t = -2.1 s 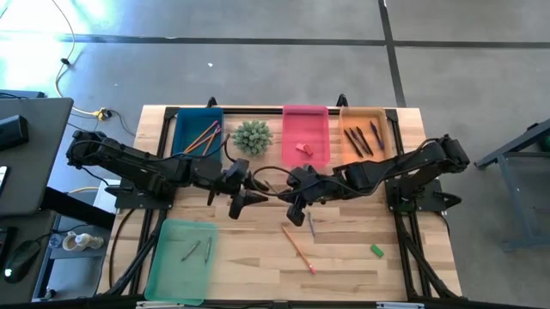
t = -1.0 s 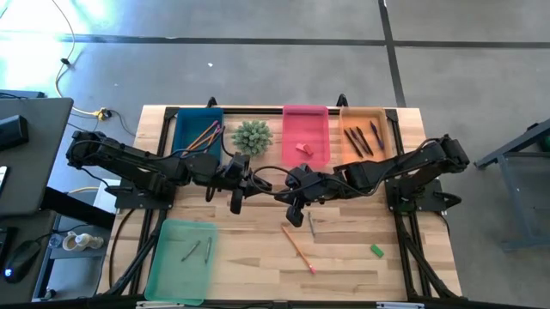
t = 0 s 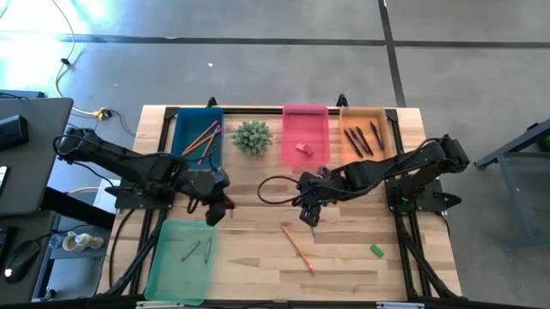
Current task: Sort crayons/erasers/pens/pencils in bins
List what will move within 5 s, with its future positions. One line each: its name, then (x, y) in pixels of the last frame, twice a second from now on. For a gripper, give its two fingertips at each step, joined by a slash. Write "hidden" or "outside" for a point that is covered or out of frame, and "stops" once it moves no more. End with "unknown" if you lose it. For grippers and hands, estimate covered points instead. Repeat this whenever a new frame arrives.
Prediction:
grey crayon: (231, 209) hidden hidden hidden hidden hidden hidden hidden (199, 262) stops
robot's left gripper: (234, 206)/(234, 206) (204, 233)/(204, 233) (192, 247)/(192, 248) (191, 253)/(192, 254) (184, 256)/(189, 260) (186, 264)/(192, 268) (204, 258)/(208, 261) (215, 250)/(218, 253) (216, 248)/(219, 251) (226, 231)/(230, 235) (235, 216)/(238, 221)
robot's right gripper: (300, 205)/(304, 195) (314, 201)/(318, 192) (331, 202)/(333, 193) (350, 217)/(352, 208) (363, 231)/(367, 223) (368, 240)/(374, 233) (376, 252)/(381, 245) (376, 253)/(381, 246) (375, 254)/(380, 247) (377, 251)/(378, 249) (358, 258)/(359, 256)

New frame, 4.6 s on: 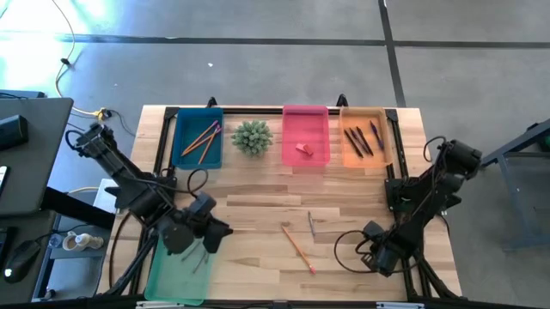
robot's left gripper: (229, 227)/(232, 231) (237, 211)/(240, 216) (243, 195)/(246, 202) (247, 182)/(249, 189) stops
robot's right gripper: (376, 251)/(378, 250) (349, 255)/(351, 253) (320, 212)/(322, 211) (304, 160)/(306, 159) (309, 150)/(311, 149) (312, 153)/(314, 152) (306, 158)/(314, 154) (297, 183)/(306, 180) (305, 205)/(314, 202) (310, 219)/(319, 215) (307, 226)/(316, 223)

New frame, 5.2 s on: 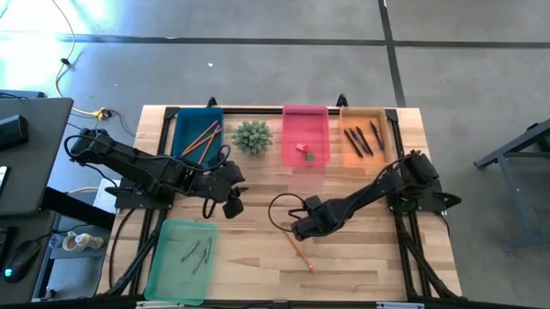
grey crayon: hidden hidden hidden hidden hidden (291, 238) (282, 246) (281, 251) stops
robot's left gripper: (245, 181)/(247, 188) (245, 181)/(247, 188) (244, 187)/(247, 193) (239, 210)/(241, 216) (244, 235)/(245, 242) (256, 255)/(256, 263) (268, 254)/(267, 262) (276, 250)/(276, 259) (283, 244)/(282, 253) (283, 247)/(283, 248) (282, 247)/(282, 248)
robot's right gripper: (308, 226)/(316, 223) (310, 225)/(314, 224) (314, 223)/(315, 223) (314, 224)/(315, 224) (308, 230)/(309, 229) (295, 236)/(296, 235) (281, 246)/(281, 246) (285, 255)/(285, 254) (283, 251)/(283, 250) (282, 249)/(282, 248) (282, 250)/(282, 246)

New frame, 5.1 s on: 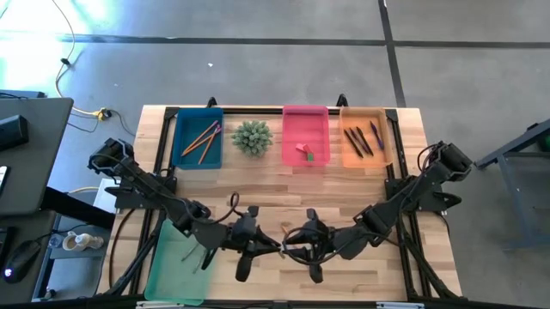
grey crayon: (278, 248) (244, 248) hidden hidden hidden hidden (197, 257) stops
orange pencil: (298, 249) (298, 249) (298, 249) (298, 249) (298, 249) (298, 249) (298, 249) (298, 249) (298, 249) (294, 246) (287, 238)
robot's left gripper: (281, 247)/(281, 248) (249, 246)/(249, 247) (199, 244)/(200, 245) (186, 249)/(186, 250) (184, 250)/(185, 251) (183, 249)/(186, 254) (181, 249)/(186, 255) (191, 239)/(195, 244) (189, 238)/(194, 243) (181, 227)/(185, 233) (184, 223)/(187, 229)
robot's right gripper: (283, 251)/(283, 244) (287, 252)/(289, 241) (295, 246)/(299, 237) (292, 241)/(296, 231) (298, 247)/(304, 238) (304, 255)/(312, 248) (307, 263)/(315, 257) (309, 272)/(316, 265) (311, 270)/(316, 267) (314, 267)/(315, 267) (309, 265)/(310, 264)

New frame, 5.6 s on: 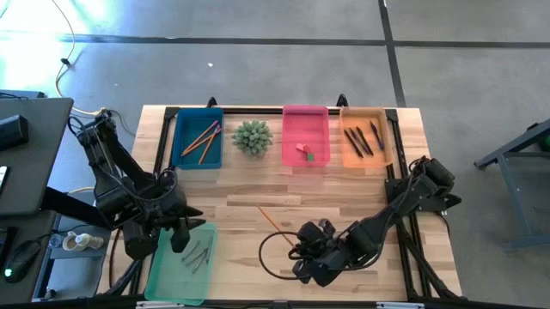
orange pencil: (278, 229) (254, 218) (234, 209) (232, 206) (231, 203) (233, 197) (227, 179) (205, 151) (192, 146) (198, 140) (198, 139)
robot's left gripper: (203, 214)/(205, 221) (215, 204)/(218, 210) (228, 207)/(229, 215) (237, 211)/(237, 219) (242, 204)/(243, 210) (246, 202)/(246, 203) (243, 181)/(243, 182) (212, 153)/(213, 154) (192, 137)/(192, 137) (192, 136)/(193, 136) (192, 140)/(193, 140)
robot's right gripper: (295, 248)/(295, 247) (271, 235)/(272, 234) (251, 227)/(251, 227) (249, 225)/(249, 224) (249, 224)/(249, 223) (248, 214)/(248, 211) (245, 194)/(248, 184) (248, 173)/(253, 163) (252, 163)/(257, 155) (260, 149)/(266, 140) (281, 126)/(287, 118)

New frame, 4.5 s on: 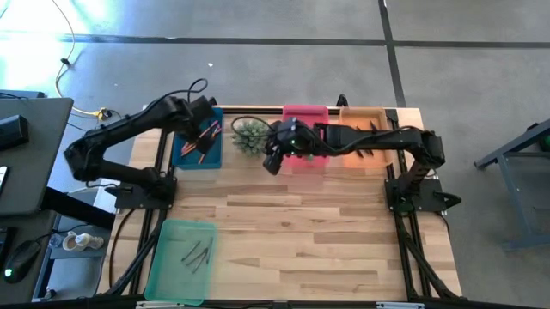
robot's left gripper: (192, 136)/(193, 136) (192, 140)/(193, 140) (191, 140)/(195, 144) (208, 133)/(212, 136) (224, 144)/(224, 144) (235, 169)/(235, 169) (225, 186)/(225, 186) (217, 184)/(217, 184) stops
robot's right gripper: (260, 149)/(266, 140) (281, 126)/(287, 118) (291, 116)/(297, 108) (296, 114)/(302, 106) (303, 113)/(309, 105) (307, 133)/(312, 124) (325, 130)/(328, 127) (330, 136)/(330, 136) (349, 138)/(349, 138) (360, 151)/(360, 151) (352, 168)/(352, 168)

